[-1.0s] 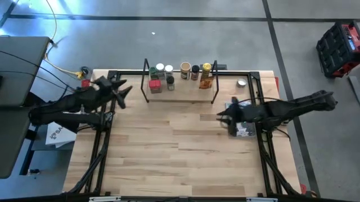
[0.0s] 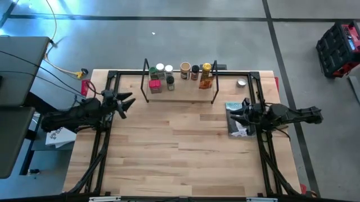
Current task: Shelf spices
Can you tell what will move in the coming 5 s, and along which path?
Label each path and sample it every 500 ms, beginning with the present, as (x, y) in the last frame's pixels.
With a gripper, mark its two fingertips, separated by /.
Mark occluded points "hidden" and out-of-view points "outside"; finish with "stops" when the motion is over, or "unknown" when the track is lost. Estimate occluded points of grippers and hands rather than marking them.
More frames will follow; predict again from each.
robot's left gripper: (132, 93)/(135, 98) (137, 95)/(139, 101) (140, 99)/(142, 106) (144, 110)/(144, 117) stops

